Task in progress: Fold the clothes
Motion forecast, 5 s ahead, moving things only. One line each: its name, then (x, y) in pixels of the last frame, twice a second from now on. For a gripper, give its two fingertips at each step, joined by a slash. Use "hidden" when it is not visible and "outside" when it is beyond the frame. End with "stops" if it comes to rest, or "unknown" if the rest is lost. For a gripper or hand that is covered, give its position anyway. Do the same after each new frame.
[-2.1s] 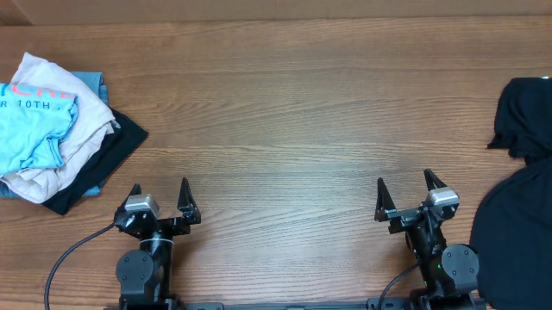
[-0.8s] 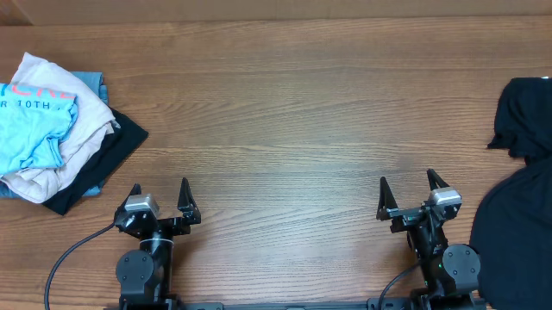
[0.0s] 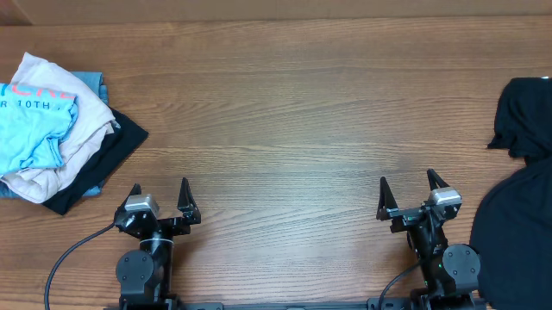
robot's right gripper: (382, 179)/(427, 172) (382, 179)/(427, 172) (382, 179)/(427, 172) (384, 177)/(429, 170) (418, 158)/(473, 152) (440, 52)/(503, 56) (441, 42)/(488, 54) (509, 88)/(526, 107) (497, 117)/(508, 138) (496, 123)/(507, 144) (493, 133)/(501, 149)

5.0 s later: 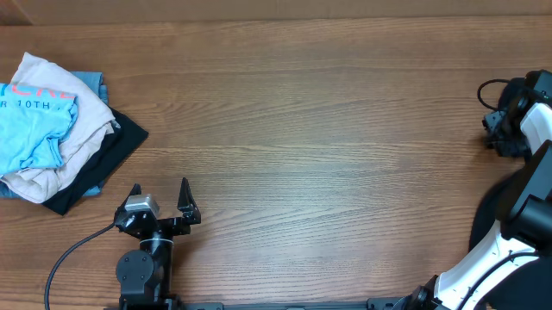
black t-shirt: (526, 200) (526, 200) (520, 187) (482, 165) (420, 153) (371, 144) stops
robot's left gripper: (138, 187)/(182, 180) (138, 188)/(182, 180) (138, 187)/(182, 180) (138, 187)/(182, 180) (138, 187)/(182, 180) (138, 188)/(182, 180) (138, 187)/(182, 180) (132, 183)/(177, 175) (137, 146)/(189, 149) (235, 124)/(257, 129) (262, 149)/(262, 149)
robot's right gripper: (493, 133)/(501, 149) (497, 144)/(497, 145) (463, 127)/(463, 127) (340, 97)/(340, 97) (209, 118)/(224, 124) (225, 109)/(254, 112) (404, 94)/(438, 115) (474, 103)/(503, 134) stops

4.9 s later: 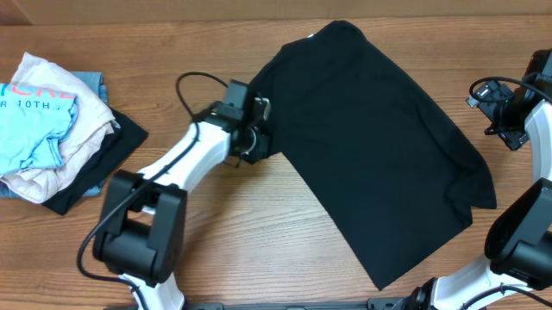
black t-shirt: (371, 144) (371, 144) (370, 144) (368, 146) (359, 145) (335, 142) (314, 141) (306, 143) (300, 146) stops
robot's left gripper: (263, 147)/(263, 147) (250, 145)/(250, 145) (258, 160)/(258, 160) (241, 112)/(241, 112) (258, 90)/(258, 90) (245, 103)/(245, 103) (194, 119)/(194, 119) (190, 132)/(190, 132) (186, 134)/(191, 133) stops
robot's right gripper: (473, 103)/(503, 134) (473, 103)/(503, 134) (473, 103)/(503, 134) (473, 103)/(503, 134) (473, 103)/(503, 134) (473, 103)/(503, 134) (473, 103)/(503, 134) (470, 105)/(499, 136) (457, 154)/(468, 164) (434, 166)/(447, 180) (434, 167)/(440, 173)

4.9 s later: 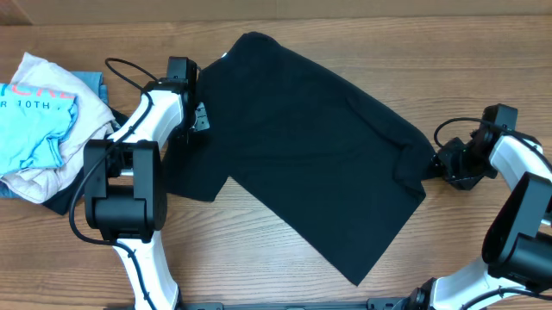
black t-shirt: (300, 146) (302, 145) (309, 144) (310, 142) (312, 141) (314, 142) (326, 150) stops
robot's left gripper: (185, 136)/(191, 134) (185, 136)/(191, 135) (185, 136)/(191, 135) (184, 136)/(192, 134) (186, 132)/(203, 129) (195, 132)/(214, 129) (188, 102)/(217, 98) (257, 29)/(257, 29) (274, 61)/(274, 61) (266, 78)/(266, 78) (258, 40)/(273, 41)
robot's right gripper: (431, 164)/(444, 177) (442, 158)/(442, 158) (470, 122)/(470, 122) (464, 104)/(482, 117) (446, 137)/(446, 138) (396, 197)/(396, 197) (424, 200)/(427, 203) (466, 129)/(495, 162) stops

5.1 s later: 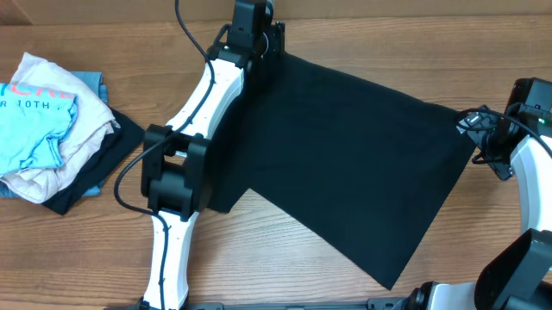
black t-shirt: (329, 152) (329, 152) (331, 156) (330, 162) stops
robot's left gripper: (258, 29)/(280, 30) (267, 53)/(276, 54) (267, 43)/(267, 43) (273, 120)/(273, 120) (262, 111)/(290, 115) (263, 79)/(291, 82) (274, 76)/(294, 81) (283, 90)/(284, 90) (282, 53)/(283, 53) (281, 106)/(288, 107) (279, 138)/(307, 142)

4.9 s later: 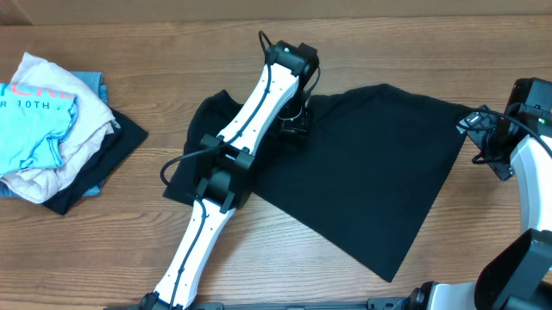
black t-shirt: (329, 163) (329, 163) (329, 163) (329, 163) (329, 163) (329, 163) (329, 163) (329, 163) (328, 157) (325, 151) (323, 145)
robot's left gripper: (279, 141)/(302, 144) (278, 104)/(311, 108) (250, 94)/(285, 91) (234, 109)/(268, 105) (226, 118)/(255, 116) (253, 98)/(272, 94) (253, 108)/(272, 104) (265, 104)/(265, 104) (276, 52)/(276, 52) (279, 6)/(279, 6) outside
robot's right gripper: (466, 129)/(496, 162) (466, 129)/(496, 162) (466, 129)/(496, 162) (466, 129)/(496, 162) (466, 129)/(496, 162) (466, 129)/(496, 162) (466, 129)/(496, 162) (466, 129)/(496, 162) (466, 129)/(496, 162) (466, 129)/(496, 162) (460, 118)/(487, 151)

